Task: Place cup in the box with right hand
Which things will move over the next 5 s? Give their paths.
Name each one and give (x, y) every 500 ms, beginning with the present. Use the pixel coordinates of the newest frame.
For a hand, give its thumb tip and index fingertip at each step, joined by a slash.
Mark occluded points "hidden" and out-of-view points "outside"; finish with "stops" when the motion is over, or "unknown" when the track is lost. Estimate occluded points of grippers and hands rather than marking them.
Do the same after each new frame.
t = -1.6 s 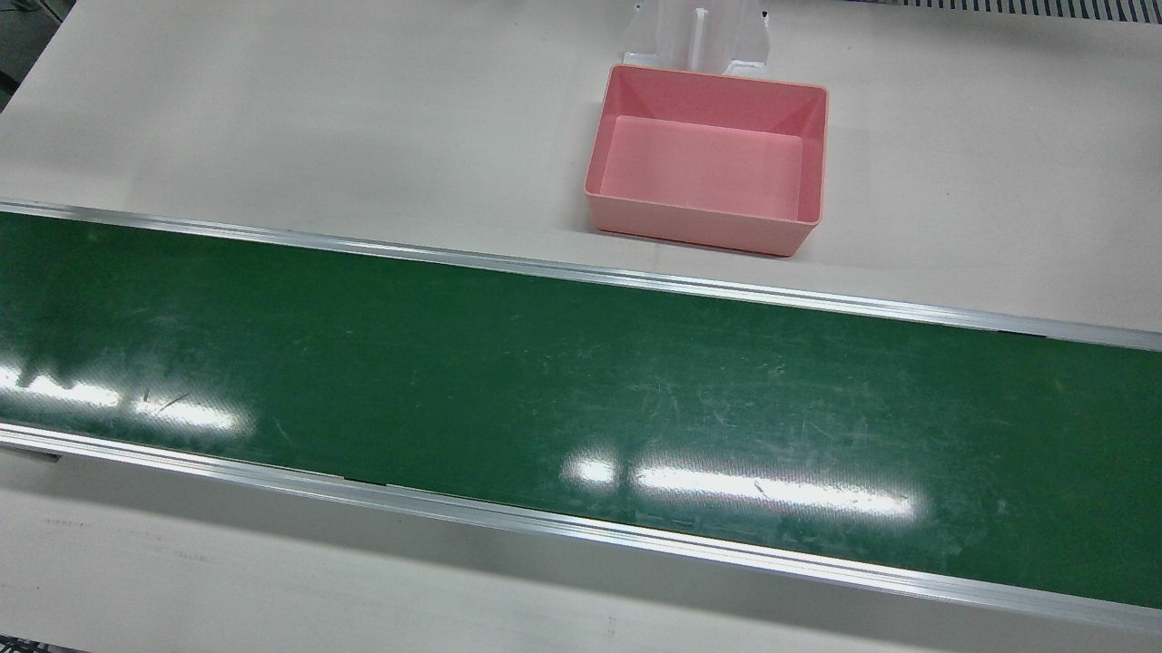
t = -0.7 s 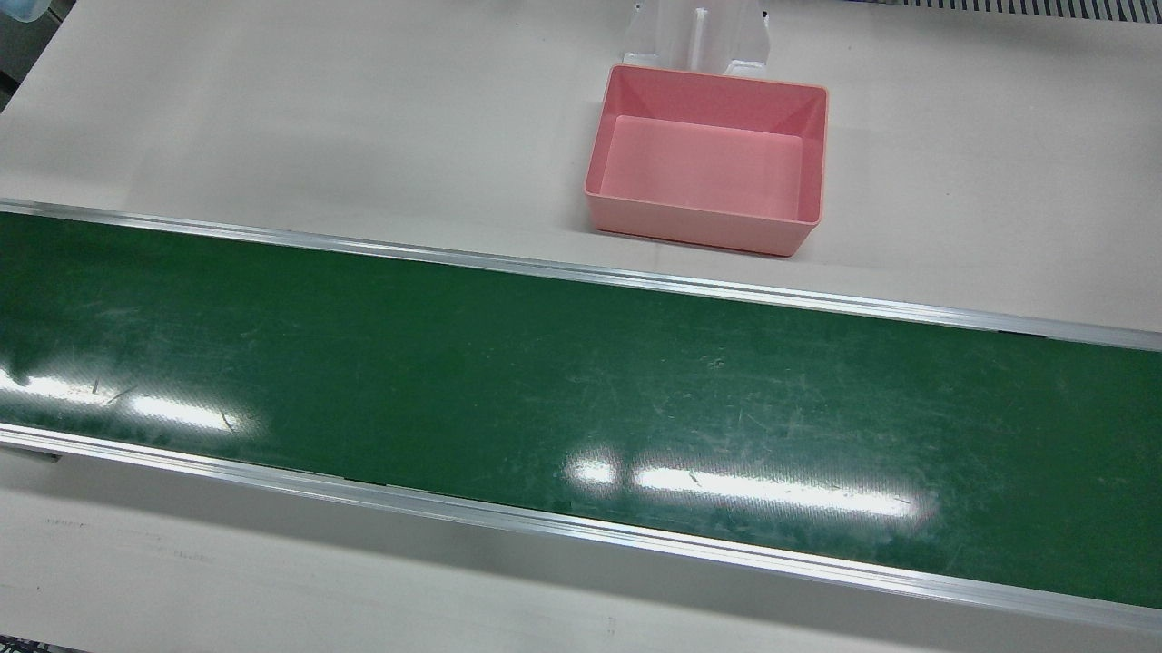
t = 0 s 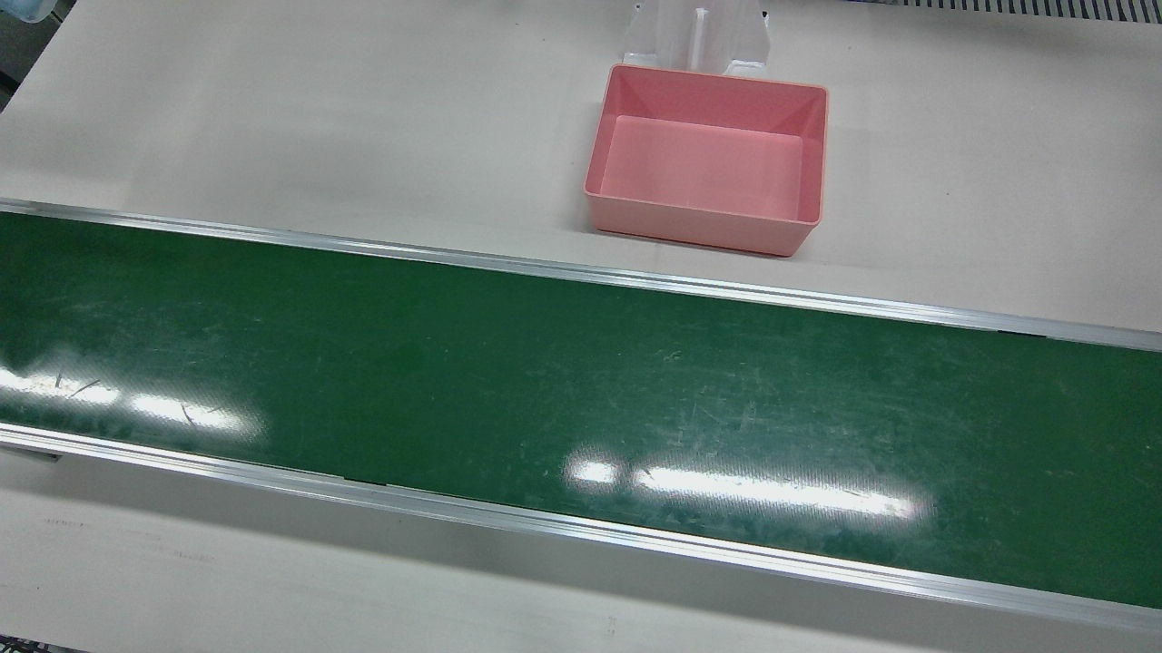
light blue plastic cup: hidden hidden hidden hidden hidden hidden hidden hidden hidden (1156, 481) (1127, 475)

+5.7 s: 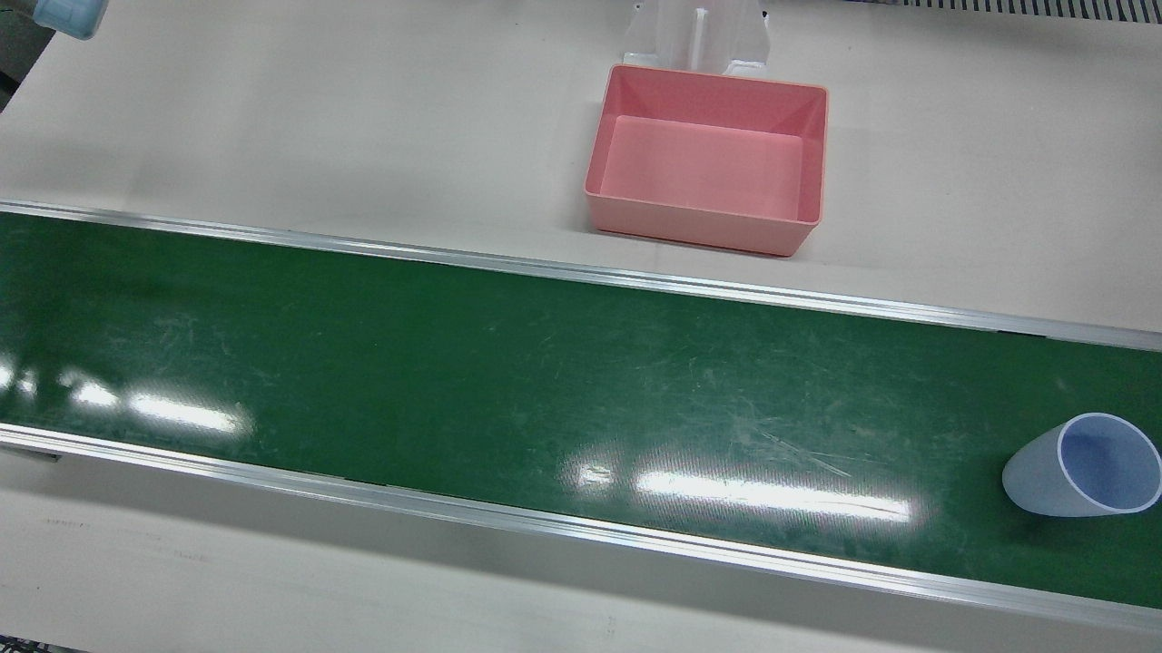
light blue plastic cup: (1084, 466) (1039, 460) (995, 454) (950, 448) (906, 441) (861, 434) (818, 427) (776, 421) (734, 414) (693, 408) (652, 403)
white five-fingered robot hand: outside outside outside (193, 239)/(124, 370) (220, 250)/(149, 389) (246, 261)/(174, 407) (293, 275)/(226, 421) (353, 290)/(293, 432) (412, 306)/(361, 444) (426, 305)/(376, 442) (436, 304)/(388, 438)

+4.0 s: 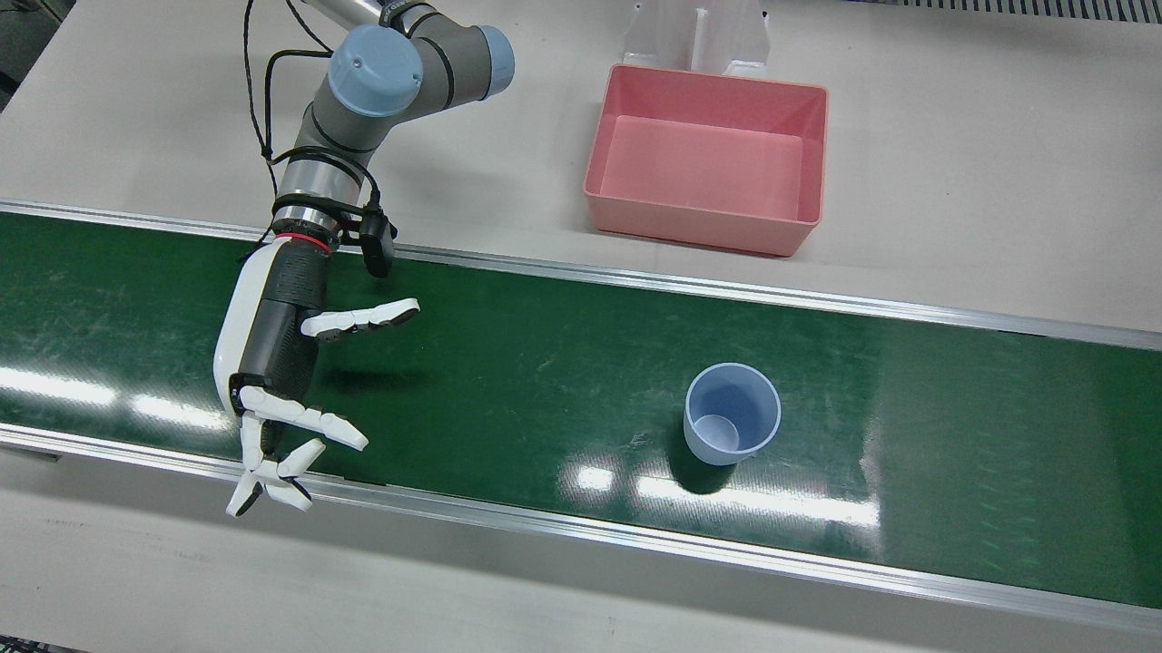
light blue plastic cup: (732, 414) (691, 408) (650, 402) (609, 397) (569, 391) (531, 385) (494, 381) (457, 376) (430, 374) (405, 372) (399, 314)
white five-fingered robot hand: (416, 307)/(365, 444) (426, 305)/(377, 441) (437, 304)/(389, 438) (447, 303)/(400, 435) (451, 303)/(405, 435) (453, 303)/(408, 434) (454, 303)/(409, 432) (456, 303)/(410, 430) (454, 309)/(406, 436) (453, 316)/(401, 443) (453, 269)/(403, 377)

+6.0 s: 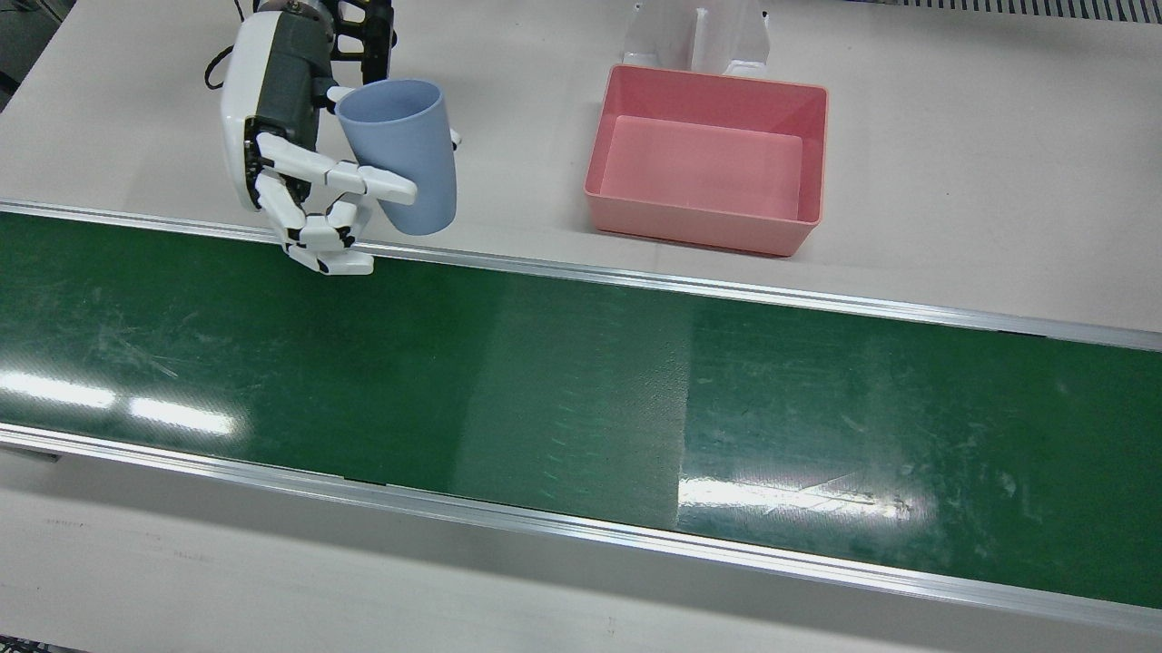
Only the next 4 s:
light blue plastic cup: (401, 156) (486, 137) (571, 118) (651, 99) (672, 94) (729, 116) (757, 130) (746, 132) (746, 129)
white five-fingered robot hand: (456, 138)/(414, 192) (522, 116)/(505, 171) (588, 93)/(596, 149) (652, 69)/(681, 129) (674, 27)/(689, 134) (664, 10)/(681, 117) (606, 1)/(616, 106) (527, 4)/(523, 103) outside

